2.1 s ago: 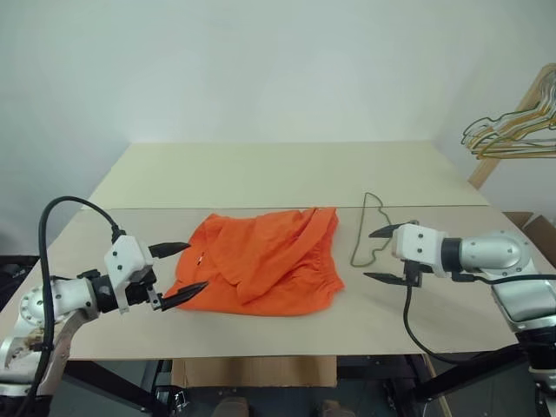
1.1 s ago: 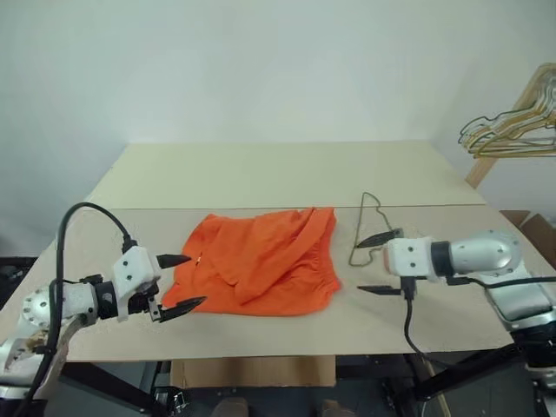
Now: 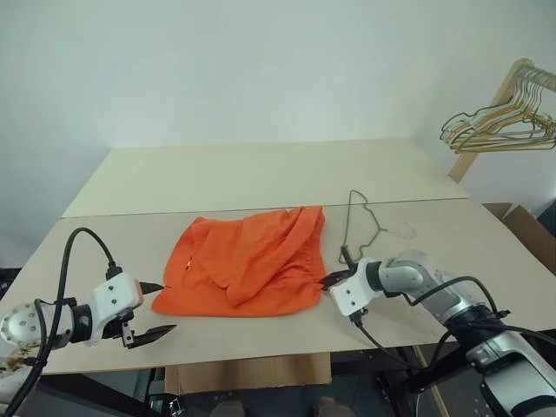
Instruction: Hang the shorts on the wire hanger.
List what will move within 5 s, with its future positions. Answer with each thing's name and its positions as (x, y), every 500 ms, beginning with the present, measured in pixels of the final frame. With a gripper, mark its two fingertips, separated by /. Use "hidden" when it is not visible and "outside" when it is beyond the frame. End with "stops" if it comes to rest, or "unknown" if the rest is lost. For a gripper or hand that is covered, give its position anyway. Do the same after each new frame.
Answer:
orange shorts: (245, 264) (246, 264) (247, 263) (247, 230) (247, 148) (246, 66) (243, 227) (240, 259) (240, 272) stops
left gripper: (164, 288)/(177, 325) (167, 292)/(176, 318) (176, 298)/(181, 309) (166, 250)/(170, 255) (133, 126)/(138, 129) (101, 2)/(106, 3) (156, 255)/(157, 261) (155, 324)/(159, 331) (159, 349)/(163, 358) (154, 338)/(152, 367) (142, 301)/(145, 350)
right gripper: (319, 281)/(321, 288) (317, 280)/(320, 286) (316, 277)/(318, 283) (322, 234)/(324, 240) (340, 127)/(338, 135) (358, 21)/(353, 30) (308, 225)/(306, 230) (321, 272)/(323, 278) (330, 291)/(332, 299) (343, 282)/(350, 305) (357, 232)/(359, 262)

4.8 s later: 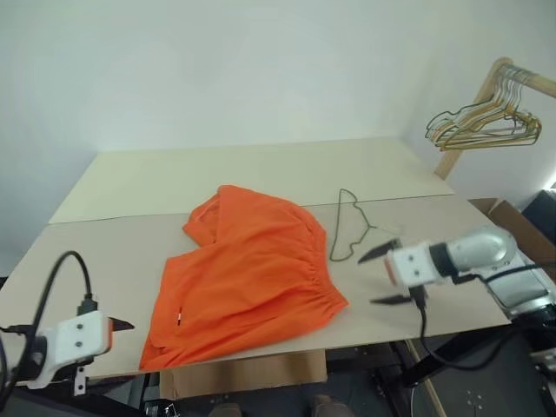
green wire hanger: (354, 225) (357, 223) (355, 222) (353, 222) (352, 221) (351, 222) (346, 219) (343, 191) (294, 141) (259, 141) (252, 144)
left gripper: (135, 327)/(132, 379) (151, 262)/(163, 307) (175, 267)/(186, 312) (198, 272)/(208, 318) (200, 271)/(210, 317) (200, 279)/(208, 324) (199, 280)/(208, 325) (214, 218)/(239, 244) (245, 169)/(256, 174) (252, 155)/(257, 155) (244, 157)/(248, 157)
right gripper: (357, 262)/(369, 301) (358, 186)/(343, 203) (356, 208)/(340, 221) (354, 231)/(337, 238) (355, 240)/(342, 245) (349, 245)/(343, 248) (345, 236)/(339, 239) (342, 214)/(336, 218) (307, 193)/(303, 196) (283, 200)/(279, 203) (278, 203)/(275, 206)

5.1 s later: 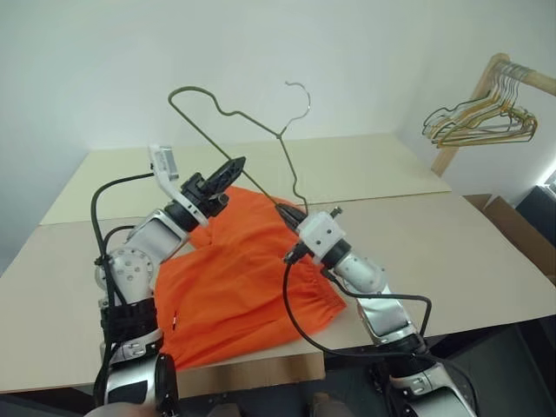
green wire hanger: (252, 144) (251, 146) (247, 142) (243, 139) (247, 141) (252, 144) (325, 196) (386, 271) (383, 288) (368, 281) (353, 271)
left gripper: (242, 157)/(246, 158) (241, 161)/(244, 163) (237, 160)/(240, 163) (233, 160)/(236, 163) (237, 162)/(241, 165) (241, 172)/(248, 179) (231, 224)/(242, 252) (231, 252)/(237, 290) (235, 259)/(238, 300) (234, 264)/(237, 304) (232, 270)/(235, 308)
right gripper: (278, 203)/(275, 206) (283, 213)/(279, 220) (286, 222)/(285, 233) (290, 230)/(291, 246) (286, 235)/(286, 241) (284, 235)/(284, 239) (345, 263)/(345, 267) (416, 329)/(416, 333) (415, 340)/(415, 344) (399, 329)/(399, 333) (382, 318)/(382, 322)

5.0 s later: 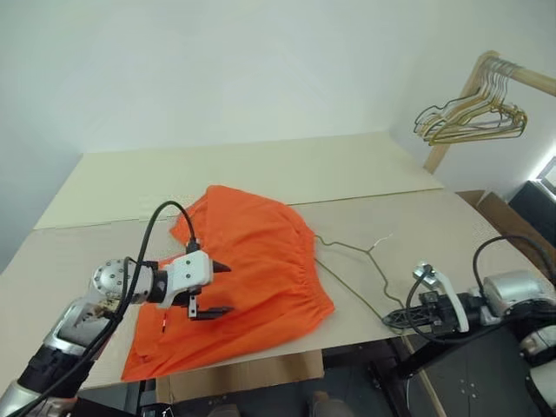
orange shorts: (228, 281) (226, 281) (223, 281) (224, 276) (229, 264) (228, 259) (219, 266) (218, 271) stops
green wire hanger: (353, 271) (339, 263) (326, 254) (314, 242) (307, 220) (294, 208) (277, 208) (271, 217) (268, 217) (266, 212) (263, 206)
left gripper: (232, 270)/(235, 308) (232, 273)/(235, 312) (233, 276)/(234, 316) (231, 256)/(235, 296) (226, 201)/(235, 242) (220, 144)/(230, 184) (234, 167)/(229, 202) (234, 187)/(230, 214) (231, 195)/(230, 212) (227, 196)/(229, 209) (222, 189)/(225, 200)
right gripper: (382, 318)/(382, 322) (367, 308)/(367, 312) (352, 298)/(352, 302) (339, 285)/(339, 288) (331, 265)/(331, 269) (322, 251)/(323, 255) (314, 245)/(314, 248) (312, 250)/(313, 253) (310, 249)/(311, 252) (312, 248)/(310, 253) (321, 252)/(312, 261)

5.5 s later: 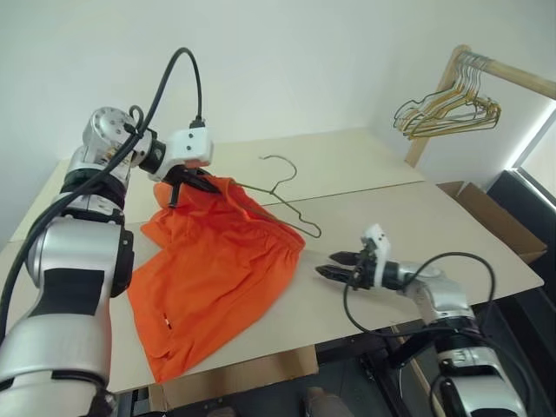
orange shorts: (213, 267) (213, 266) (215, 264) (221, 262) (231, 260) (240, 262) (271, 248) (277, 246) (279, 245) (282, 248) (284, 253)
green wire hanger: (260, 201) (259, 198) (257, 195) (252, 195) (249, 194) (247, 206) (256, 195) (260, 194) (265, 191) (270, 195) (279, 197)
left gripper: (217, 183)/(221, 192) (217, 181)/(220, 189) (214, 179)/(218, 187) (207, 177)/(210, 185) (205, 176)/(208, 184) (201, 185)/(204, 192) (208, 183)/(212, 191) (211, 186)/(215, 193) (217, 179)/(221, 188) (222, 182)/(226, 192) (228, 182)/(233, 194)
right gripper: (329, 256)/(314, 268) (304, 257)/(297, 264) (292, 256)/(290, 259) (304, 250)/(303, 253) (314, 248)/(313, 251) (322, 245)/(322, 248) (328, 200)/(326, 206) (320, 189)/(317, 195) (319, 187)/(318, 197) (318, 189)/(319, 208) (317, 192)/(314, 212)

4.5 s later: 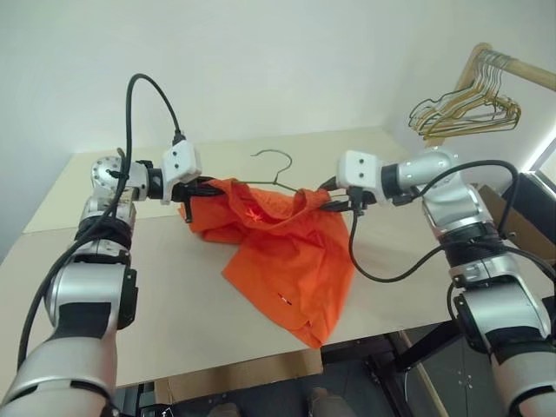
orange shorts: (282, 248) (284, 253) (283, 255) (299, 250) (318, 245) (393, 235) (447, 202) (473, 181) (476, 186) (476, 193) (480, 207)
green wire hanger: (270, 195) (279, 197) (279, 199) (311, 192) (349, 183) (453, 186) (513, 148) (540, 132) (546, 140) (550, 155) hidden
left gripper: (222, 182)/(226, 192) (228, 182)/(233, 194) (236, 181)/(235, 198) (227, 167)/(231, 197) (215, 155)/(227, 195) (230, 162)/(244, 202) (231, 158)/(246, 199) (234, 162)/(248, 203) (235, 167)/(249, 208) (237, 168)/(252, 208) (239, 169)/(253, 209)
right gripper: (318, 189)/(319, 208) (317, 192)/(314, 212) (319, 197)/(314, 209) (343, 203)/(339, 211) (374, 207)/(370, 212) (453, 202)/(448, 207) (476, 162)/(472, 166) (516, 129)/(512, 133) (525, 135)/(520, 138) (528, 145)/(524, 149) (529, 162)/(525, 166)

